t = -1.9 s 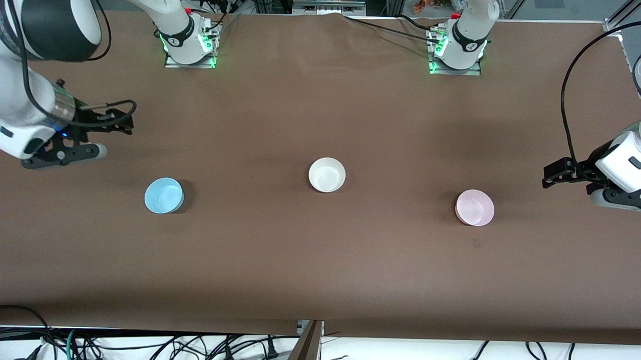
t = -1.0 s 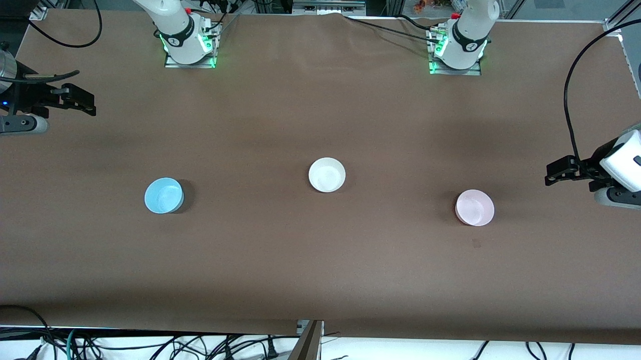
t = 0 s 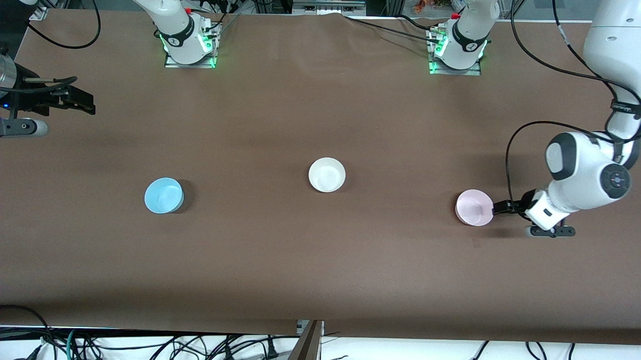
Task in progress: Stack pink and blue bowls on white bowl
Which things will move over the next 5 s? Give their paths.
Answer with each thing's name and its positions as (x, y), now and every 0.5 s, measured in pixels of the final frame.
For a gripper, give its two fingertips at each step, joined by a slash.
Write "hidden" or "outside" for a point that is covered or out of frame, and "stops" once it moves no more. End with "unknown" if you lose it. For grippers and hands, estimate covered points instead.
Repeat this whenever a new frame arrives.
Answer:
pink bowl: (475, 208) (475, 208) (475, 206) (468, 209) (429, 208) (373, 189) (340, 173) (327, 166) (324, 164) (326, 168) (327, 172)
robot's left gripper: (494, 212)/(520, 213) (483, 208)/(505, 207) (485, 205)/(492, 205) (490, 209)/(490, 209) (444, 206)/(445, 205) (379, 179)/(380, 179) (351, 165)/(352, 164) (338, 157)/(338, 156) (337, 156)/(337, 155) (338, 162)/(339, 162) (340, 165)/(340, 165)
robot's right gripper: (49, 112)/(92, 111) (53, 134)/(93, 135) (68, 165)/(104, 165) (88, 188)/(119, 187) (116, 201)/(143, 198) (125, 204)/(150, 199) (134, 201)/(153, 196) (138, 200)/(149, 197) (144, 199)/(146, 198) stops

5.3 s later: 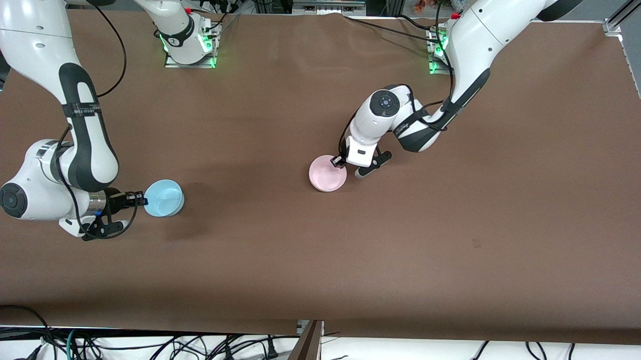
blue bowl: (163, 198) (192, 196) (221, 194) (260, 189) (294, 187) (314, 182) (322, 179) stops
robot's left gripper: (339, 166)/(340, 165) (337, 168)/(339, 167) (335, 175)/(341, 171) (348, 187)/(354, 182) (380, 178)/(386, 173) (490, 165)/(497, 160) (571, 156)/(582, 153) (553, 153)/(566, 151) (552, 152)/(569, 148) (545, 157)/(569, 151) (537, 154)/(565, 151)
robot's right gripper: (144, 202)/(145, 202) (159, 200)/(160, 200) (191, 196)/(191, 196) (239, 185)/(240, 185) (277, 181)/(277, 182) (297, 176)/(297, 176) (304, 174)/(305, 174) (307, 173)/(308, 173) stops

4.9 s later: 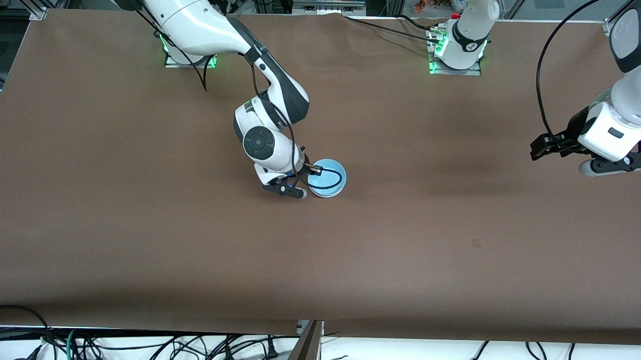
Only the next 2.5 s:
robot's left gripper: (533, 156)/(560, 152) (536, 145)/(569, 143) (536, 153)/(575, 152) (534, 155)/(573, 154) stops
robot's right gripper: (309, 172)/(310, 172) (306, 172)/(311, 173) (284, 180)/(307, 186) (197, 192)/(228, 189) (111, 152)/(148, 149) (51, 121)/(94, 121)

